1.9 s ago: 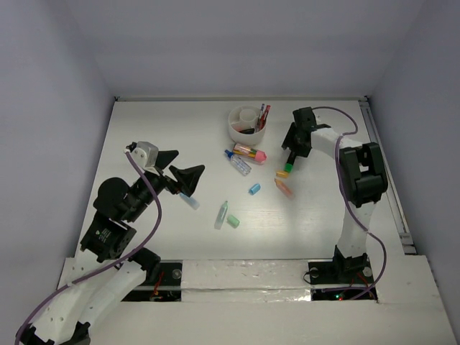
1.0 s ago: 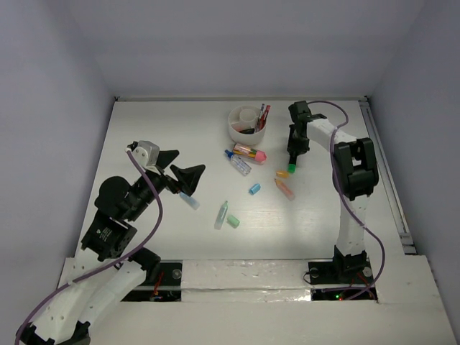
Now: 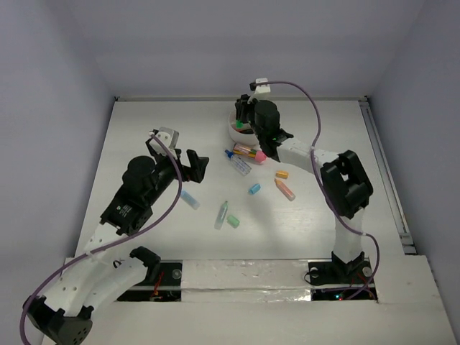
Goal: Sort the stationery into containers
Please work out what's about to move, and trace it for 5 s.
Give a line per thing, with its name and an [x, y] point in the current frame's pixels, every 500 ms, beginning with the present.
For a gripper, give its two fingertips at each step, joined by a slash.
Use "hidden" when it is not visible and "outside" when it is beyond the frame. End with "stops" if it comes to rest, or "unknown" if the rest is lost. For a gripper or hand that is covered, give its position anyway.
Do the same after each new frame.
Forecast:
black highlighter with green cap: [241, 116] [242, 113] hidden hidden hidden hidden hidden hidden [259, 129] stops
clear bottle with blue cap: [238, 162] [238, 162] [238, 162] [238, 162] [236, 164] [233, 167] [229, 170] [228, 171] [229, 172] [229, 172] [222, 152]
robot's left gripper: [181, 149]/[208, 158] [179, 149]/[206, 156] [179, 149]/[206, 156] [178, 149]/[205, 156] [178, 149]/[205, 156] [180, 149]/[206, 157] [182, 149]/[208, 158] [173, 147]/[199, 153] [171, 146]/[197, 152] stops
robot's right gripper: [238, 102]/[243, 101] [239, 97]/[245, 96] [239, 104]/[245, 103] [239, 109]/[245, 108] [242, 120]/[248, 119] [241, 113]/[260, 111] [240, 137]/[240, 137] [221, 161]/[231, 156] [211, 163]/[221, 157] [218, 164]/[222, 162] [208, 140]/[212, 138]

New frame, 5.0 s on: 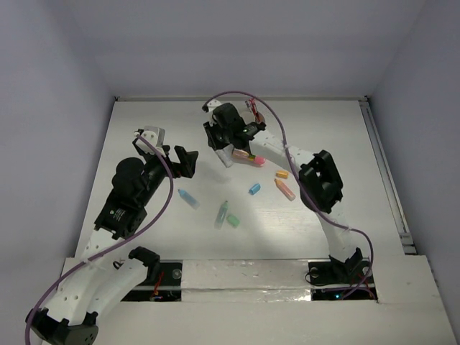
clear bottle with blue cap: [222, 154] [228, 123] [232, 115] [234, 120] stops
robot's left gripper: [169, 146]/[196, 151] [169, 145]/[196, 151] [170, 146]/[197, 151] [170, 145]/[196, 150] [170, 145]/[197, 151] [170, 145]/[197, 151] [173, 145]/[199, 151] [173, 145]/[200, 152] [176, 146]/[202, 152] [187, 147]/[211, 152] [200, 155]/[221, 153]
robot's right gripper: [209, 144]/[213, 141] [215, 100]/[219, 99] [227, 92]/[232, 91] [229, 102]/[233, 101] [228, 111]/[240, 109] [234, 109]/[243, 104] [257, 159]/[271, 152] [251, 164]/[265, 156] [249, 165]/[258, 158] [251, 167]/[256, 163] [245, 160]/[250, 155]

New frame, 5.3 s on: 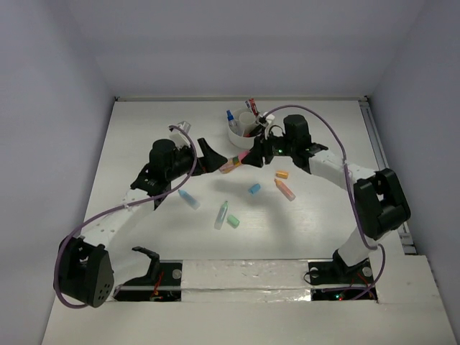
pink-capped tube of markers: [236, 162] [243, 142] [250, 123] [253, 112] [251, 114] [249, 118] stops
robot's left gripper: [208, 161]/[226, 158] [203, 156]/[221, 156] [187, 156]/[209, 160] [181, 160]/[205, 165] stops
robot's right gripper: [241, 161]/[246, 155] [242, 133]/[247, 126] [246, 105]/[255, 100] [252, 109]/[262, 105] [251, 114]/[260, 109] [242, 114]/[260, 107] [252, 124]/[274, 121] [249, 130]/[269, 131] [244, 131]/[264, 133] [247, 133]/[267, 135] [253, 133]/[274, 136]

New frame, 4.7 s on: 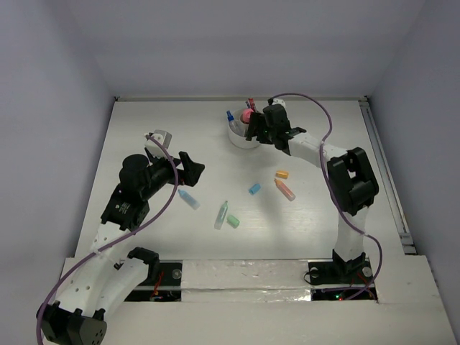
clear bottle with blue cap: [234, 124] [236, 128] [239, 132] [244, 134] [249, 134] [251, 134] [252, 134] [252, 134] [252, 134] hidden hidden
light blue highlighter: [189, 199] [189, 199] [189, 199] [189, 199] [189, 199] [189, 199] [189, 199] [190, 197] [201, 185] [202, 152] [197, 144]
robot's left gripper: [181, 159]/[203, 165] [181, 159]/[203, 165] [180, 159]/[203, 165] [181, 159]/[203, 165] [181, 159]/[203, 165] [185, 160]/[194, 162] [139, 157]/[155, 155] [132, 159]/[153, 155] [139, 158]/[160, 156] [178, 157]/[192, 160] [186, 160]/[198, 163]
robot's right gripper: [248, 134]/[269, 137] [257, 132]/[277, 135] [252, 124]/[273, 125] [252, 130]/[272, 131] [261, 139]/[273, 139] [237, 177]/[237, 177] [190, 199]/[203, 188] [183, 200]/[192, 191] [194, 188]/[197, 185] [198, 129]/[202, 128] [191, 138]/[196, 137]

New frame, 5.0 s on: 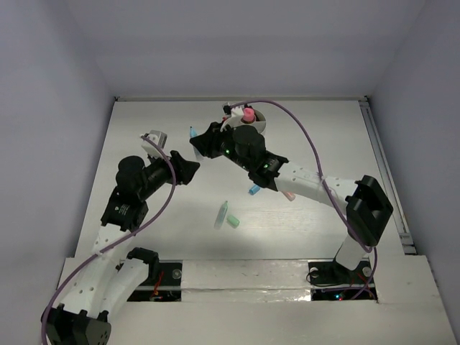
light blue highlighter: [196, 144] [185, 153] [183, 152] [181, 151] [180, 153] [179, 155] [180, 155] [181, 156] [182, 156] [193, 157] [205, 160]
small blue cap: [254, 189] [254, 189] [254, 189] [254, 189] hidden hidden [250, 186] [249, 183] [247, 180] [222, 145] [222, 138]
robot's left gripper: [186, 160]/[198, 163] [188, 160]/[196, 162] [188, 162]/[191, 162] [186, 160]/[188, 161] [183, 162]/[186, 163] [185, 164]/[188, 165] [185, 164]/[188, 165] [185, 165]/[188, 166] [187, 165]/[189, 166] [197, 166]/[200, 167] [211, 174]/[213, 175]
robot's right gripper: [191, 138]/[196, 137] [181, 149]/[185, 147] [180, 151]/[185, 149] [231, 168]/[235, 167] [249, 191]/[267, 193] [243, 188]/[256, 189] [241, 184]/[255, 182] [247, 183]/[254, 181] [249, 182]/[253, 181] [214, 134]/[217, 133] [210, 119]/[212, 118]

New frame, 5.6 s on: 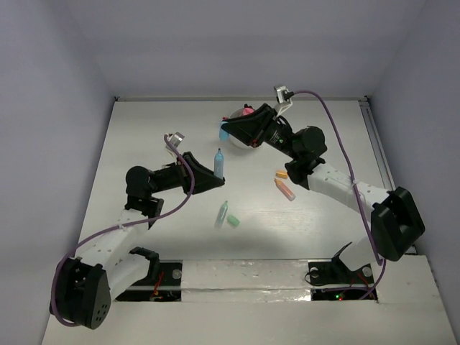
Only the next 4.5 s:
small blue cap: [224, 131] [218, 139] [218, 136] [217, 138] [216, 140] [214, 143] [215, 144] [217, 145] [216, 149] [217, 152]
robot's right gripper: [222, 122]/[222, 121] [216, 132]/[215, 131] [217, 128]/[216, 126] [215, 130]/[214, 128] [215, 132]/[213, 130] [212, 136]/[211, 134] [212, 139]/[211, 138] [215, 140]/[213, 139] [213, 145]/[211, 143] [218, 150]/[216, 147]

